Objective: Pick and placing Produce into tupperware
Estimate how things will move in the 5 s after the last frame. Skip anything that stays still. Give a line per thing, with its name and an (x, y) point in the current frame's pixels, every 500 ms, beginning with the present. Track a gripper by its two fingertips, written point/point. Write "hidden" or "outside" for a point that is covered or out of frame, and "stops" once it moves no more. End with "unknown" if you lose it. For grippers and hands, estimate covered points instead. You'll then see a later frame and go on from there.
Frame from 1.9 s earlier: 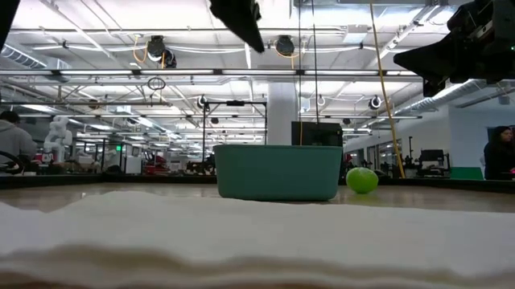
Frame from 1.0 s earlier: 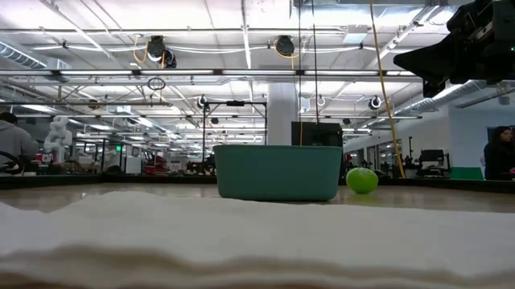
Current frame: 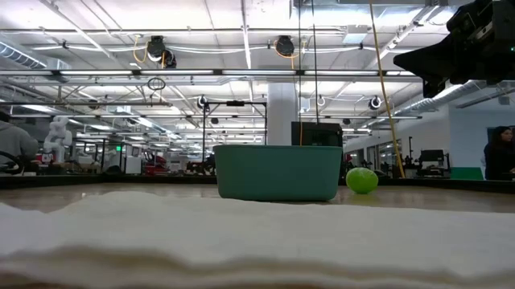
robot's left gripper: outside outside outside outside (143, 19)/(143, 19) (149, 50)/(149, 50) (147, 49)/(147, 49) (140, 43)/(139, 42) (139, 50)/(139, 50) (140, 51)/(138, 49) (139, 54)/(138, 53)
robot's right gripper: (395, 62)/(395, 62) (395, 61)/(395, 61) (395, 61)/(395, 61) (395, 62)/(395, 62) (395, 62)/(395, 62) (395, 62)/(395, 62) (393, 68)/(393, 68) (391, 68)/(391, 68) (376, 51)/(376, 51) (359, 34)/(359, 34) (339, 42)/(339, 42)

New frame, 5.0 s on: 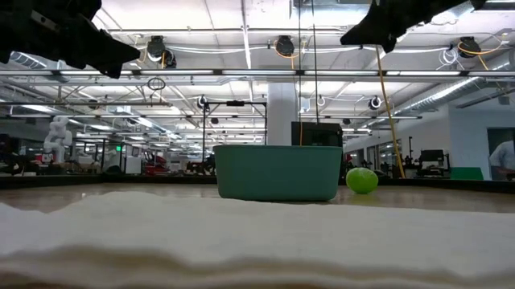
robot's left gripper: (139, 54)/(138, 53) (139, 55)/(137, 54) (139, 56)/(137, 55) (138, 59)/(136, 58) (137, 63)/(135, 62) (135, 68)/(133, 67) stops
robot's right gripper: (340, 41)/(340, 41) (333, 51)/(333, 51) (335, 71)/(335, 71) (342, 95)/(342, 95) (344, 102)/(344, 106) (353, 102)/(342, 111) (369, 135)/(356, 145) (363, 143)/(350, 151) (360, 140)/(354, 152) (361, 151)/(357, 160) (362, 164)/(357, 171)

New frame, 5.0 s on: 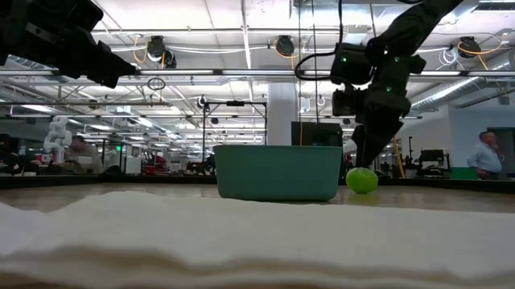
green apple: (362, 181) (362, 181) (362, 181) (362, 181) (358, 177) (346, 155) (332, 131) (315, 97) (316, 54) (315, 14) hidden
robot's right gripper: (361, 164)/(356, 171) (360, 170)/(355, 177) (362, 189)/(354, 191) (361, 192)/(354, 192) (357, 187)/(351, 189) (347, 166)/(341, 169) (330, 135)/(324, 140) (314, 103)/(308, 111) (314, 66)/(306, 77) outside/(305, 17) outside

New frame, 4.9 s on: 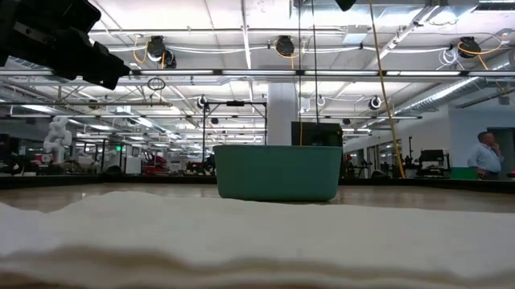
robot's left gripper: (130, 72)/(127, 71) (114, 64)/(111, 62) (130, 74)/(127, 73) (130, 75)/(128, 74) (130, 75)/(128, 74) (130, 75)/(128, 74) (130, 75)/(128, 74) (135, 60)/(133, 58) stops
robot's right gripper: outside outside outside outside outside outside outside outside outside outside/(364, 2) outside/(366, 8)

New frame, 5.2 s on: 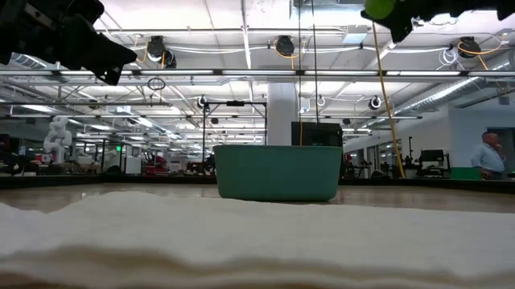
green apple: (380, 3) (375, 32) (375, 32) (374, 33) (374, 35) (373, 37) (370, 41) (352, 35) (350, 32) (349, 31) (347, 36)
robot's right gripper: outside/(361, 13) (366, 24)/(358, 42) (366, 24)/(358, 42) (365, 26)/(357, 44) (364, 28)/(356, 45) (364, 29)/(356, 48) (361, 33)/(352, 51) (343, 27)/(335, 46) stops

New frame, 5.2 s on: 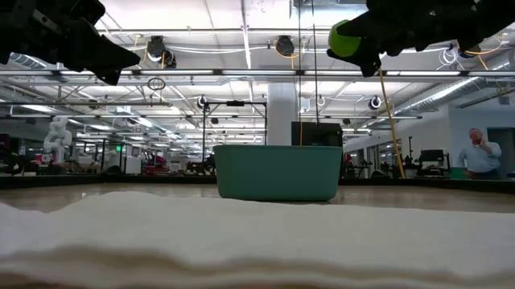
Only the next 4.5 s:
green apple: (345, 39) (319, 44) (303, 61) (293, 90) (286, 110) (278, 107) (281, 117) (283, 128) (285, 127) (290, 145)
robot's right gripper: (335, 30)/(327, 50) (310, 40)/(304, 59) (295, 53)/(288, 76) (291, 94)/(284, 111) (284, 117)/(278, 131) (271, 106)/(267, 118) (277, 125)/(269, 136) (286, 135)/(275, 145) (291, 137)/(276, 145) (298, 154)/(282, 163)

